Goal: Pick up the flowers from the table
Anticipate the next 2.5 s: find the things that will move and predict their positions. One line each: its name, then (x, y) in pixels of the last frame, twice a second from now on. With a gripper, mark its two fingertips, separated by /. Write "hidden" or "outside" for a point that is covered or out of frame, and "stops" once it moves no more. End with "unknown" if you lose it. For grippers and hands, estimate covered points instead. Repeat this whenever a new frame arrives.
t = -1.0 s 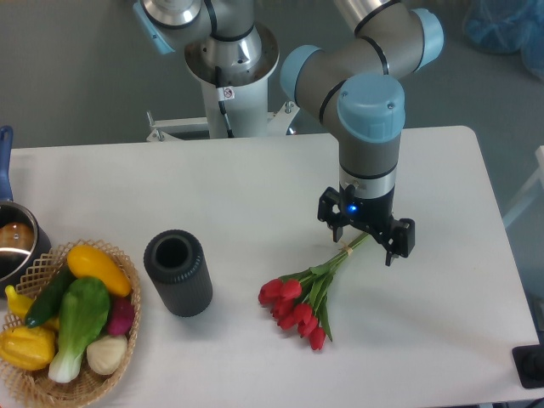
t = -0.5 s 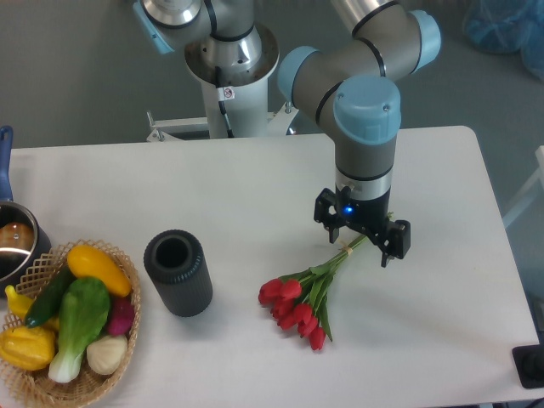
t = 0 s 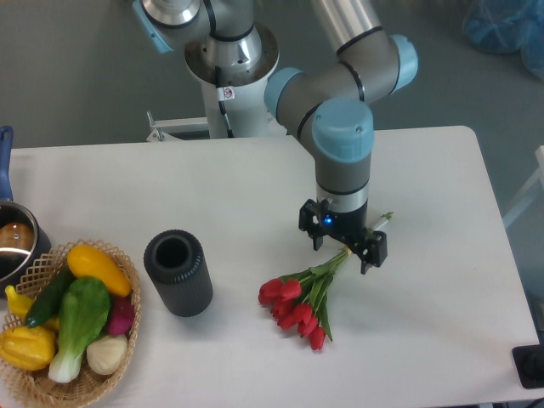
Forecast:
bunch of red tulips: (314, 284) (314, 284) (314, 284) (317, 282) (329, 273) (342, 265)
gripper: (363, 267)/(320, 246) (342, 287)/(305, 261) (333, 293)/(297, 267) (307, 283)/(306, 283) (314, 278)/(314, 278) (336, 256)/(336, 256)

